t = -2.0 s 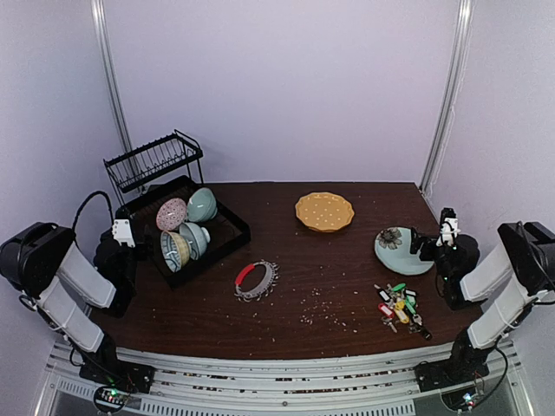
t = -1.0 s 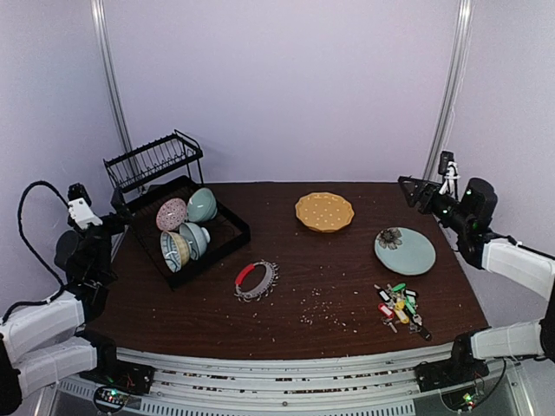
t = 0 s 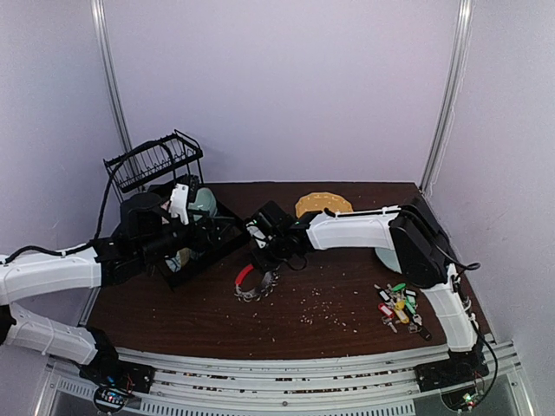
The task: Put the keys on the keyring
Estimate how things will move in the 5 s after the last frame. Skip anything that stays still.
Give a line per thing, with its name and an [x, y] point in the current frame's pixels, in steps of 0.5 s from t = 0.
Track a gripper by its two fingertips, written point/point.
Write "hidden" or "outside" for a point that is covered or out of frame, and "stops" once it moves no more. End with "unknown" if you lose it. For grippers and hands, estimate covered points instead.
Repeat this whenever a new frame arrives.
large metal keyring with red handle: [257, 281] [257, 281] [257, 281] [257, 281] [257, 281] [257, 281] [257, 281] [257, 281] [256, 280] [255, 283] [244, 250]
left gripper: [234, 219]/[224, 238] [237, 222]/[225, 239] [236, 222]/[225, 240] [234, 221]/[223, 239] [232, 219]/[221, 238] [227, 217]/[218, 236] [228, 219]/[218, 236] [229, 222]/[219, 237] [227, 220]/[217, 237] [225, 220]/[215, 237] [226, 214]/[237, 237]
right gripper: [257, 264]/[268, 271] [258, 266]/[268, 273] [260, 266]/[269, 274] [262, 267]/[270, 275] [263, 266]/[270, 274] [256, 230]/[268, 246] [257, 242]/[267, 254] [259, 264]/[266, 270] [265, 270]/[269, 274] [265, 270]/[270, 273] [253, 226]/[254, 230]

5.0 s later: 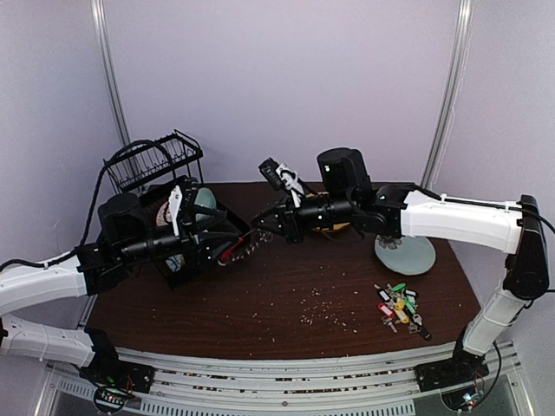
large metal keyring with red handle: [243, 246] [248, 253] [257, 261] [258, 266] [264, 262] [253, 255] [251, 254] [256, 260] stops
left gripper: [226, 213]/[239, 237] [241, 233]/[252, 251] [241, 233]/[248, 247] [234, 223]/[233, 232] [242, 229]/[241, 244] [236, 220]/[235, 235] [249, 222]/[248, 228] stops
right gripper: [251, 221]/[252, 225] [247, 226]/[248, 231] [245, 227]/[246, 232] [246, 225]/[246, 230] [246, 215]/[247, 220] [246, 211]/[247, 216] [245, 209]/[246, 215] [244, 211]/[245, 216] [244, 211]/[245, 216] [243, 211]/[244, 216] [243, 213]/[243, 221]

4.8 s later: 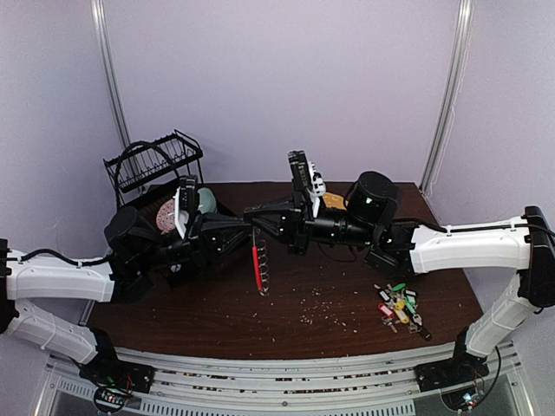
large metal keyring with red handle: [260, 259] [256, 259] [245, 258] [236, 281] [236, 291] [240, 293] [241, 295] [252, 284] [254, 273] [249, 277] [260, 274]
left gripper: [253, 224]/[252, 228] [250, 225]/[249, 230] [241, 225]/[241, 230] [236, 244]/[235, 248] [234, 256]/[234, 260] [239, 254]/[239, 257] [241, 254]/[241, 258] [238, 246]/[238, 263] [235, 244]/[235, 266] [240, 233]/[240, 251] [247, 231]/[245, 241]
right gripper: [243, 212]/[244, 218] [243, 215]/[243, 229] [253, 217]/[251, 238] [249, 233]/[248, 254] [244, 245]/[244, 264] [241, 247]/[241, 263] [241, 248]/[241, 256] [250, 243]/[251, 248] [253, 234]/[254, 240] [250, 228]/[251, 234] [247, 226]/[248, 232]

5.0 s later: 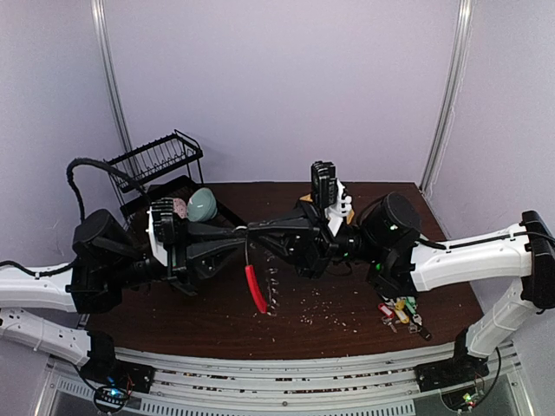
large metal keyring with red handle: [261, 274] [249, 273] [243, 269] [248, 269] [259, 278] [263, 283] [260, 281] [250, 277] stops
key with red tag: [388, 315] [388, 315] [388, 315] [388, 315] [388, 315] [388, 315] [388, 315] [388, 315] [388, 315] [385, 314] [354, 329]
left gripper: [247, 231]/[245, 241] [242, 230]/[242, 236] [243, 236]/[243, 240] [251, 245]/[251, 249] [258, 248]/[258, 253] [260, 247]/[260, 251] [259, 244]/[259, 249] [249, 241]/[249, 245] [244, 240]/[244, 244] stops
right gripper: [247, 226]/[248, 232] [243, 234]/[244, 246] [251, 229]/[252, 249] [270, 234]/[270, 256] [273, 242]/[274, 265] [275, 233]/[274, 255] [285, 215]/[281, 232] [355, 268]/[361, 275] [384, 308]/[393, 313] [384, 315]/[390, 320] [355, 329]/[360, 331]

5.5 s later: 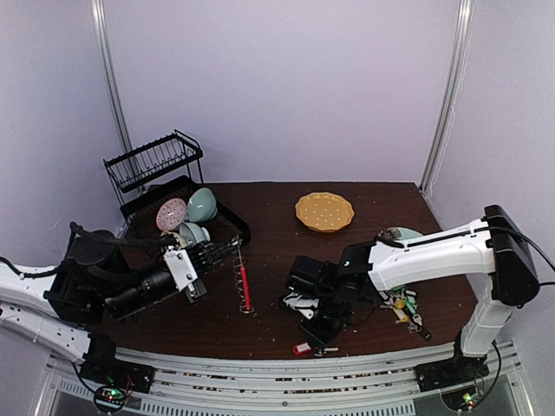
large metal keyring with red handle: [243, 276] [245, 277] [243, 276] [244, 277] [244, 279] [244, 280] [244, 280] [246, 279] [263, 278] [276, 278] [279, 275]
key with red tag: [312, 349] [300, 330] [289, 320] [289, 320] [286, 320] [285, 321] [284, 320] [283, 302] [288, 272] [299, 264] [299, 263]
left gripper: [240, 241]/[240, 244] [240, 242]/[240, 246] [239, 243]/[239, 246] [240, 243]/[240, 246] [241, 244]/[241, 247] [242, 244]/[242, 248] [242, 244]/[242, 248] [245, 244]/[245, 248] [262, 245]/[262, 250] [278, 243]/[278, 248] [283, 237]/[283, 242]
right gripper: [316, 348]/[321, 348] [305, 309]/[319, 314] [295, 293]/[310, 302] [287, 312]/[300, 317] [288, 317]/[296, 320] [287, 319]/[293, 322] [285, 317]/[290, 320] [284, 298]/[288, 301] [288, 262]/[290, 266] [301, 251]/[302, 255] [301, 248]/[302, 252]

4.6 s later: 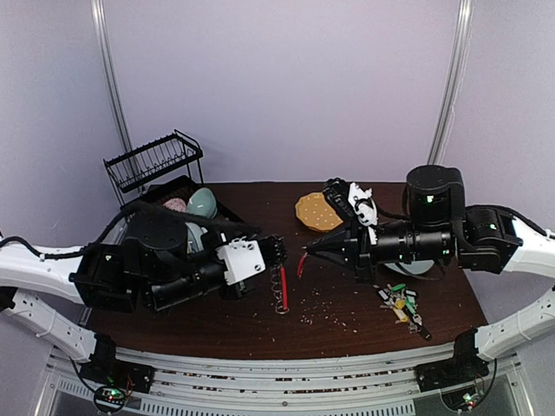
large metal keyring with red handle: [279, 278] [279, 274] [286, 276] [289, 273] [286, 271] [286, 269] [282, 274] [271, 292] [270, 290] [265, 293] [266, 295]
key with red tag: [303, 262] [298, 263] [290, 257] [291, 251] [289, 246] [290, 246] [286, 251] [275, 269] [268, 271] stops
left gripper: [282, 243]/[282, 247] [284, 235]/[284, 239] [288, 237]/[288, 241] [287, 235]/[287, 239] [286, 233]/[286, 237] [284, 232]/[284, 237] [278, 240]/[278, 245] [265, 262]/[265, 266] [262, 256]/[262, 261] stops
right gripper: [304, 248]/[305, 251] [300, 249]/[301, 252] [288, 243]/[289, 247] [289, 236]/[289, 241] [289, 232]/[290, 236] [289, 230]/[290, 234] [286, 237]/[287, 240] [271, 253]/[273, 257] [277, 245]/[276, 263] [280, 217]/[279, 244] [267, 239]/[268, 256]

